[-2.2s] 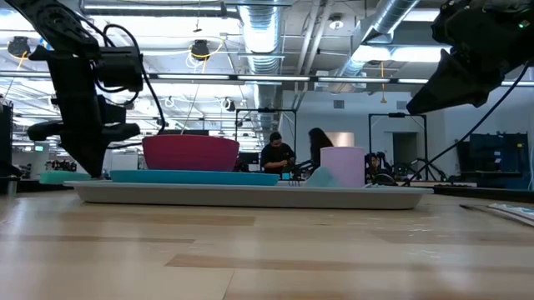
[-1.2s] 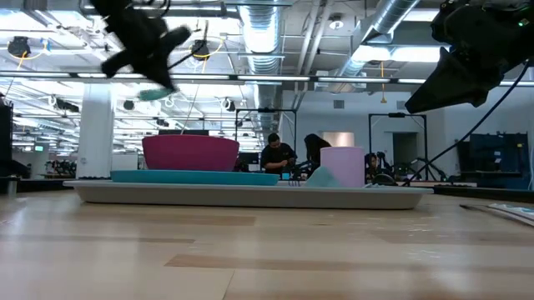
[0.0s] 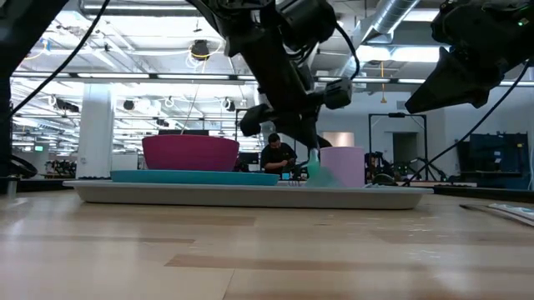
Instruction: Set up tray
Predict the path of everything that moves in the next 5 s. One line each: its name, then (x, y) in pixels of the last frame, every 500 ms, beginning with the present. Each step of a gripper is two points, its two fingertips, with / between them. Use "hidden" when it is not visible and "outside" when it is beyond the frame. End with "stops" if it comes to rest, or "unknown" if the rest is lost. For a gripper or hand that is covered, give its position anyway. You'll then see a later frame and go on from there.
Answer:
magenta bowl: (191, 153) (190, 153) (185, 152) (180, 153) stops
teal-handled knife: (314, 165) (306, 171) (297, 180) hidden hidden hidden hidden hidden hidden hidden hidden
robot's left gripper: (315, 146)/(315, 146) (307, 150)/(307, 150) (290, 163)/(291, 163) (307, 154)/(311, 153) (319, 163)/(323, 162) (318, 163)/(325, 166) (314, 162)/(311, 170) (309, 179)/(307, 187) (305, 182)/(304, 190) (300, 184)/(297, 192) (306, 185)/(299, 193)

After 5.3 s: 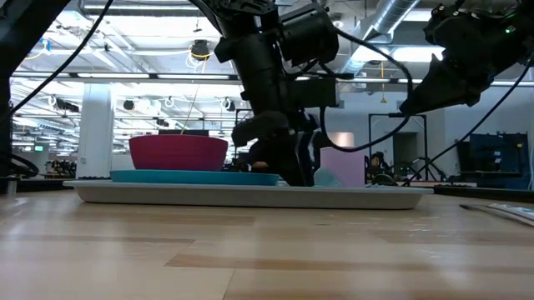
magenta bowl: (179, 153) (177, 153) (177, 153) (174, 153) (165, 152) (157, 152) stops
robot's left gripper: (309, 188)/(301, 193) (306, 173)/(299, 182) (310, 179)/(303, 185) (313, 184)/(305, 189) (313, 197)/(306, 200) (302, 165)/(300, 166) (305, 163)/(302, 165) (242, 113)/(239, 114) (184, 65)/(184, 67) (156, 64)/(158, 66) (144, 85)/(146, 88)
robot's right gripper: (401, 111)/(402, 113) (401, 111)/(402, 113) (401, 111)/(402, 113) (401, 111)/(402, 113) (397, 114)/(399, 115) (396, 116)/(398, 118) (393, 112)/(394, 114) (379, 83)/(381, 86) (380, 85)/(380, 89) (306, 134)/(310, 136) (291, 174)/(304, 176)

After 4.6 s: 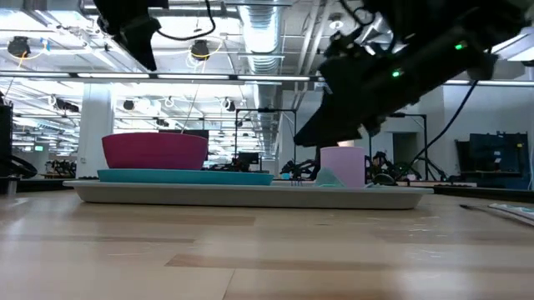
teal-handled utensil: hidden hidden hidden (294, 178) (303, 181) (314, 168) (331, 165) (338, 181) (338, 185) (339, 183) (323, 180)
robot's left gripper: (152, 69)/(154, 71) (144, 86)/(146, 88) (150, 86)/(152, 88) (150, 86)/(153, 88) (152, 86)/(155, 87) (153, 85)/(156, 87) (154, 85)/(157, 86) (160, 83)/(163, 84) stops
robot's right gripper: (297, 140)/(303, 142) (291, 181)/(304, 182) (301, 205)/(313, 205) (303, 189)/(310, 190) (309, 176)/(316, 179) (319, 162)/(326, 164) (349, 168)/(356, 171) (341, 179)/(352, 183) (339, 190)/(357, 196) (340, 192)/(354, 197) (318, 175)/(331, 180)

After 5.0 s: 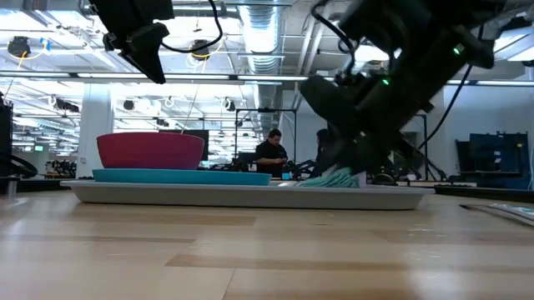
teal-handled knife: hidden hidden hidden hidden hidden (312, 184) (315, 173) (317, 176) (324, 185) stops
robot's left gripper: (160, 83)/(163, 84) (160, 84)/(163, 84) (163, 82)/(166, 83) (163, 82)/(166, 83) (163, 82)/(166, 83) (163, 82)/(166, 83) (163, 82)/(166, 83) (170, 79)/(173, 79) stops
robot's right gripper: (318, 175)/(331, 180) (305, 163)/(317, 167) (295, 168)/(311, 172) (279, 195)/(294, 196) (291, 196)/(297, 197) (292, 191)/(298, 191) (299, 175)/(304, 176) (315, 170)/(320, 171) (307, 184)/(316, 187) (299, 161)/(311, 165) (366, 118)/(380, 122)

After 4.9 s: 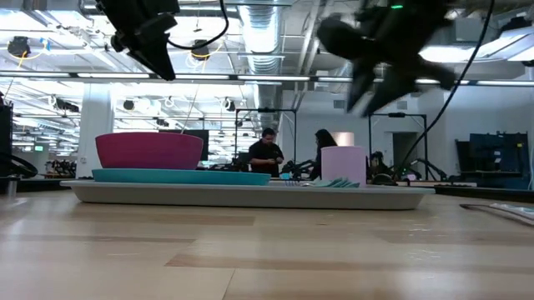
robot's right gripper: (343, 113)/(357, 117) (410, 185)/(429, 188) (396, 174)/(416, 178) (434, 177)/(457, 180) (497, 160)/(521, 159) (492, 194)/(516, 195) (489, 214)/(513, 216) (491, 216)/(514, 217) (493, 215)/(516, 216) (492, 217)/(515, 218) (495, 215)/(518, 215)

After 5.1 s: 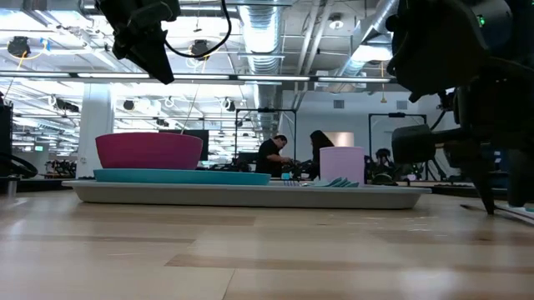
light pink mug: (342, 167) (342, 167) (342, 167) (337, 168) (332, 168) (327, 168) stops
metal utensil with patterned handle: (506, 212) (463, 185) (420, 159) (388, 157) (356, 155) (324, 152) (335, 175) (338, 182) stops
robot's right gripper: (497, 215)/(517, 215) (490, 211)/(494, 212) (409, 152)/(412, 153) (326, 158)/(328, 158) (321, 163)/(323, 164) (314, 151)/(317, 152) (325, 169)/(329, 170) (329, 175)/(335, 176) (325, 187)/(334, 188) (321, 167)/(330, 169) (339, 138)/(348, 140)

